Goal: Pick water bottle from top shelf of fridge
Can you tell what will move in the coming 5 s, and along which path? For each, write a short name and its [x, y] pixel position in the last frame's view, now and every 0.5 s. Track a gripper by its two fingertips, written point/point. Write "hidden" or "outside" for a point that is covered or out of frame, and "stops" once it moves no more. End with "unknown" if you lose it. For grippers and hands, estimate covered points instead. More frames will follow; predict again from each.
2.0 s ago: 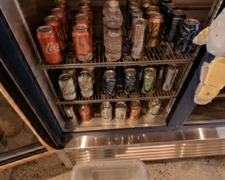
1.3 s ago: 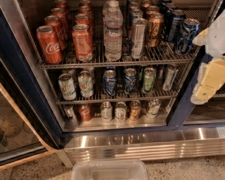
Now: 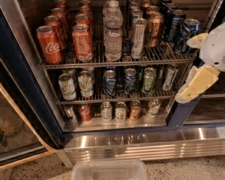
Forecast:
gripper with yellow fingers: [177, 100]/[187, 43] [164, 99]/[183, 36] [150, 90]/[177, 25] [146, 89]/[174, 25] [131, 84]/[163, 22] [111, 67]/[153, 10] [94, 59]/[140, 4] [93, 59]/[139, 10] [96, 58]/[144, 24] [115, 59]/[163, 35] [114, 61]/[161, 38]

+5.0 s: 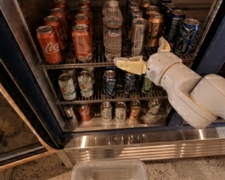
gripper with yellow fingers: [114, 61]/[161, 38] [112, 59]/[162, 37] [103, 58]/[155, 35] [90, 58]/[145, 34] [77, 58]/[135, 32] [73, 57]/[129, 33] [71, 51]/[125, 31] [78, 44]/[118, 30] [82, 44]/[121, 30] [84, 44]/[127, 30] [88, 44]/[130, 31]

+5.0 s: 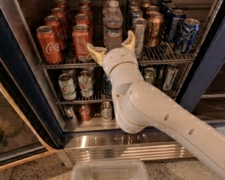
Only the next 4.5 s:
clear plastic water bottle: [114, 32] [114, 32] [114, 32] [114, 32] [114, 32] [113, 31] [112, 30] [114, 31] [120, 34] [123, 34]
gripper with yellow fingers: [88, 44]/[130, 31] [90, 43]/[129, 32] [92, 41]/[128, 31] [94, 38]/[127, 29] [97, 36]/[126, 28] [100, 33]/[124, 28] [102, 32]/[123, 28] [104, 32]/[125, 29] [107, 34]/[131, 32] [110, 33]/[136, 31]

